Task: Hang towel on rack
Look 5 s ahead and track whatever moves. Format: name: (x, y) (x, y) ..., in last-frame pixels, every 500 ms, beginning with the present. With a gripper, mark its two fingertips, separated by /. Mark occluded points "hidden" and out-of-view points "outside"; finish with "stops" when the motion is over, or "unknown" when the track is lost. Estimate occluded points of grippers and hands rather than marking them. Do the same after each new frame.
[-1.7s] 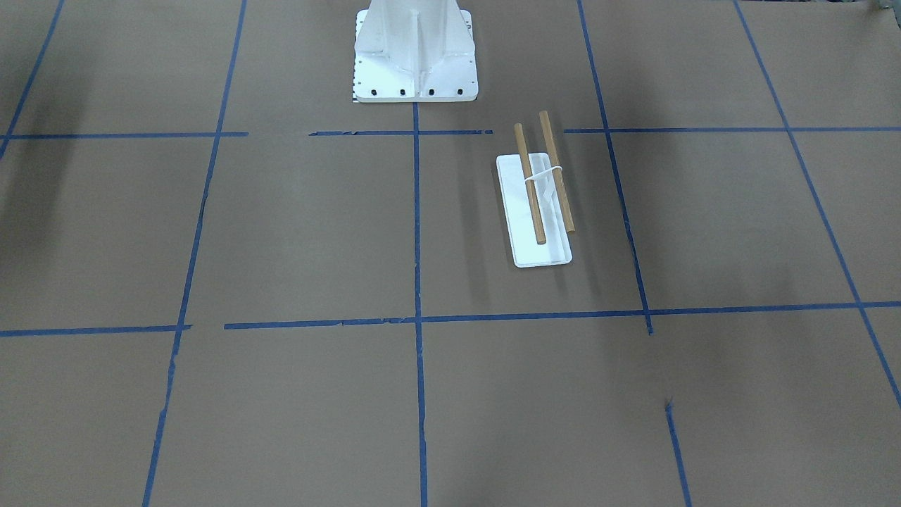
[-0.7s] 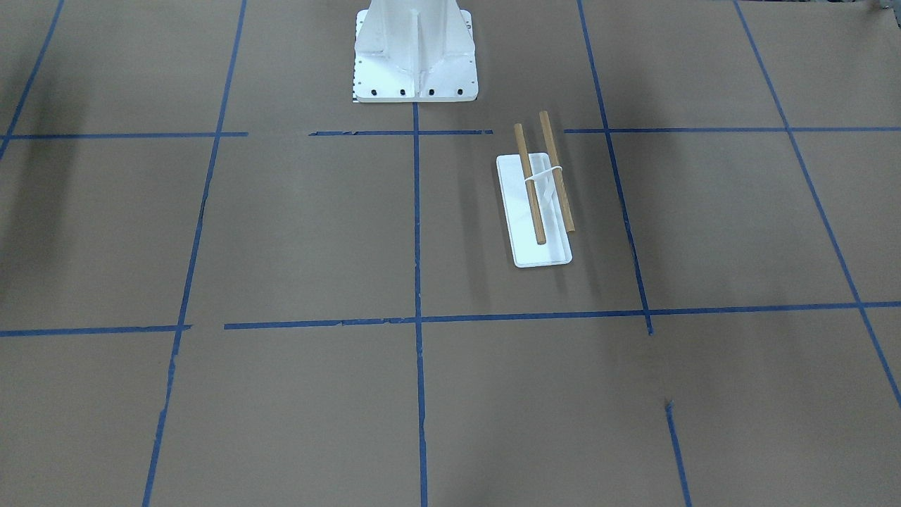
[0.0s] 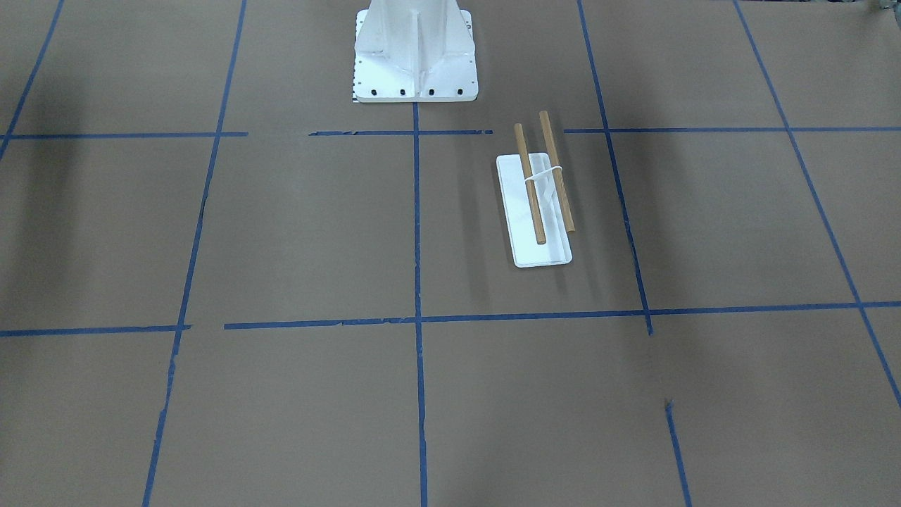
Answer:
purple towel: hidden hidden hidden hidden hidden hidden hidden hidden hidden (68, 270) (193, 251)
robot's left gripper: outside outside outside outside outside outside outside outside/(883, 192) (890, 229)/(827, 197) (772, 200)/(724, 187) (632, 195)/(602, 198)
robot's right gripper: outside outside outside outside outside outside outside outside outside outside (151, 181)/(149, 182)

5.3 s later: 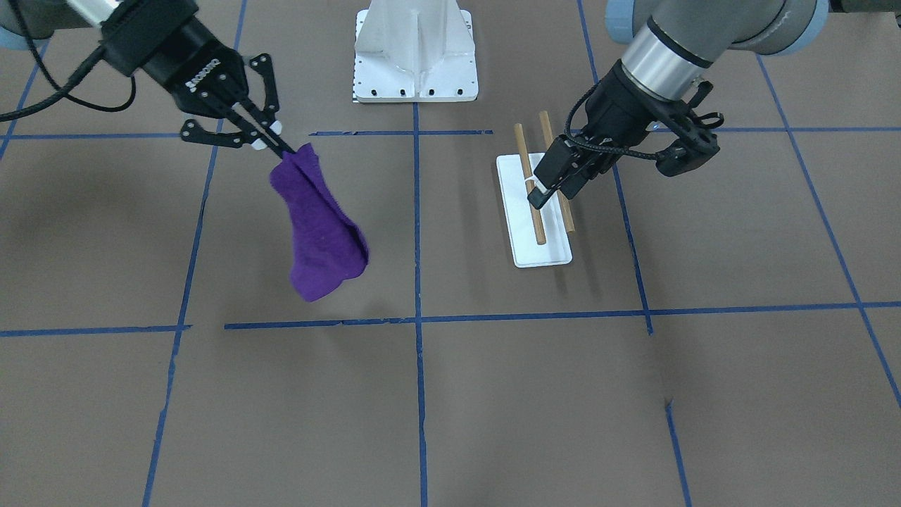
purple towel: (321, 230) (409, 168) (413, 162) (416, 159) (418, 161) (432, 174) (452, 191) (473, 209) (493, 208) (514, 201) (551, 193)
robot's left gripper: (564, 195)/(534, 203) (529, 197)/(497, 208) (490, 176)/(458, 186) (474, 166)/(444, 175) (460, 160)/(434, 166) (445, 162)/(445, 162) (449, 160)/(449, 160) (471, 168)/(470, 168) (514, 165)/(514, 165) (587, 169)/(586, 169) (652, 181)/(652, 181)
robot's right gripper: (291, 155)/(289, 156) (391, 99)/(390, 100) (407, 83)/(406, 85) (409, 86)/(408, 87) (412, 91)/(411, 92) (413, 91)/(411, 93) (409, 98)/(405, 102) (402, 94)/(366, 130) (329, 151)/(271, 181) (225, 200)/(163, 219) (112, 218)/(42, 233)

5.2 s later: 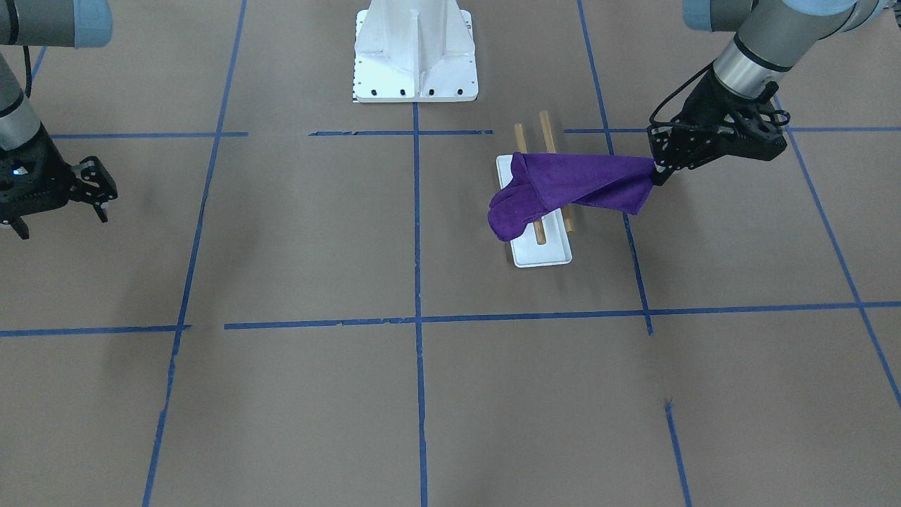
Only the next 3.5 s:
purple towel: (565, 190) (555, 193) (546, 195) (538, 197) stops
robot's left gripper: (658, 184)/(656, 184) (709, 194)/(672, 185) (833, 212)/(776, 205) outside/(900, 188) outside outside stops
robot's right gripper: (87, 219)/(15, 233) (7, 225)/outside outside outside outside outside stops

